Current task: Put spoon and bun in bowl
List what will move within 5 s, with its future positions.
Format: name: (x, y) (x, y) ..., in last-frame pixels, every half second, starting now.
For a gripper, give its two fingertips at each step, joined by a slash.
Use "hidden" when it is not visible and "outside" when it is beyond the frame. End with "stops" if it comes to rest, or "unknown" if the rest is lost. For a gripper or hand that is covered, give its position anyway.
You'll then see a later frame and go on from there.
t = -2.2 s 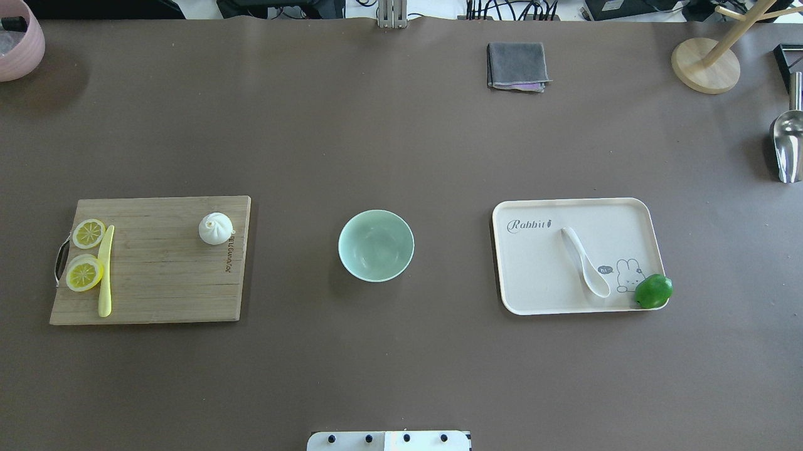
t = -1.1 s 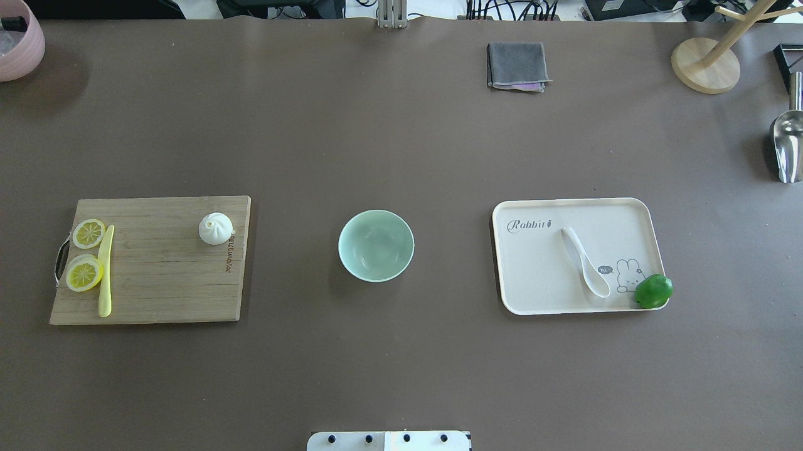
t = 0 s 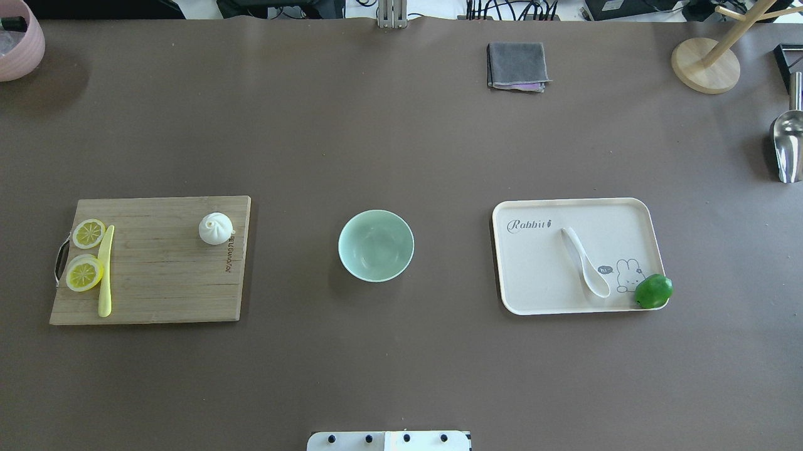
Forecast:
white ceramic spoon: (587, 264) (587, 264) (587, 264) (587, 264) (587, 264) (587, 264) (587, 264) (591, 264) (579, 248) (563, 231) (529, 218)
robot's left gripper: outside outside (36, 117)/(79, 133) (92, 137)/(133, 149) (121, 151)/(161, 162) (129, 154)/(168, 165) (129, 155)/(168, 166) (129, 155)/(168, 166) (132, 157)/(171, 169) (152, 189)/(191, 204) (174, 216)/(212, 232)
robot's right gripper: outside outside (746, 164)/(790, 154) (656, 196)/(697, 187) (594, 232)/(633, 218) (567, 250)/(602, 235) (567, 256)/(595, 244) (573, 255)/(582, 251) (567, 242)/(574, 239) (551, 220)/(558, 218) (517, 201)/(524, 200)

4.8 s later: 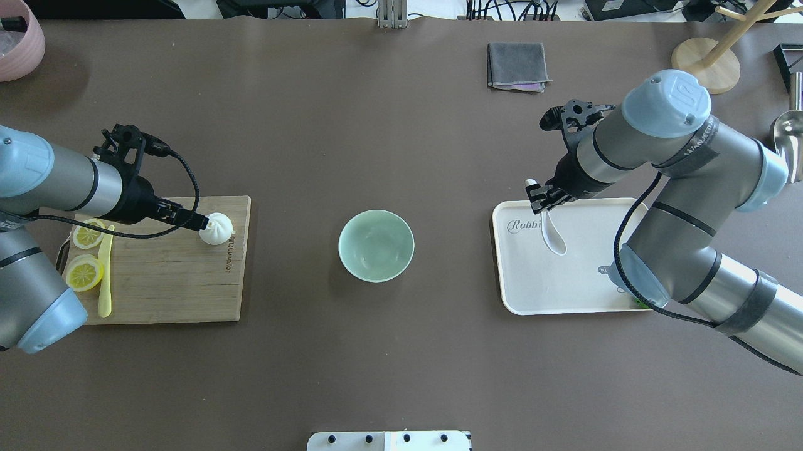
white ceramic spoon: (548, 222) (508, 213) (466, 225) (438, 235) (405, 243) (378, 258) (373, 258) (381, 236) (378, 227) (377, 234) (376, 235)
white steamed bun: (216, 228) (216, 228) (216, 228) (219, 223) (212, 199) (204, 180) (205, 179) (207, 179) (207, 179) (231, 178) (281, 205)
robot's left gripper: (166, 207)/(205, 222) (182, 224)/(220, 239) (191, 226)/(224, 240) (207, 221)/(224, 228) (202, 194)/(205, 195) (198, 180)/(200, 180) (198, 180)/(200, 181) (201, 179)/(203, 179) (201, 178)/(204, 179) (216, 175)/(218, 176) (319, 212)/(321, 212)
robot's right gripper: (534, 209)/(541, 207) (496, 198)/(504, 197) (456, 210)/(464, 209) (429, 220)/(438, 220) (393, 224)/(401, 224) (373, 244)/(382, 244) (364, 243)/(373, 244) (378, 215)/(386, 216) (374, 209)/(383, 210) (361, 198)/(401, 202) (426, 190)/(473, 193)

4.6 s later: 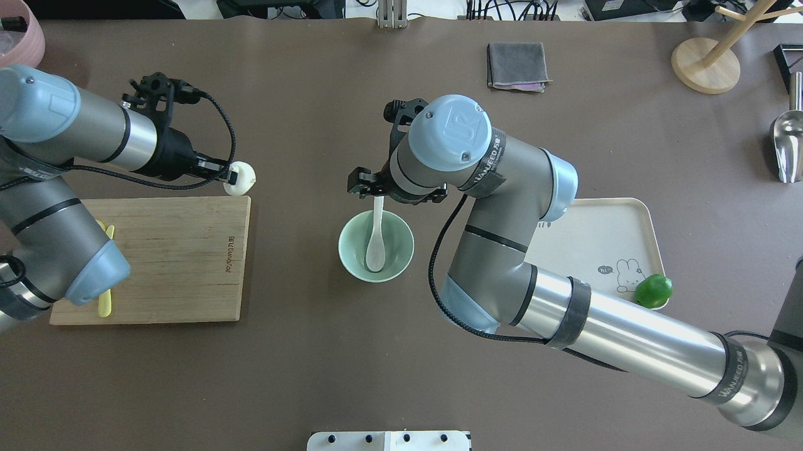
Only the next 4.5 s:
white steamed bun: (238, 178) (295, 214) (353, 251) (372, 262) stops
robot's left gripper: (233, 178)/(236, 179) (339, 222)/(341, 222) (364, 239)/(368, 239) (346, 226)/(384, 226) (241, 153)/(286, 164) (3, 76)/(54, 95) outside outside outside outside
robot's right gripper: (367, 194)/(412, 199) (449, 189)/(496, 191) (515, 197)/(560, 191) (543, 194)/(587, 188) (629, 193)/(672, 185) (769, 208)/outside outside outside outside outside

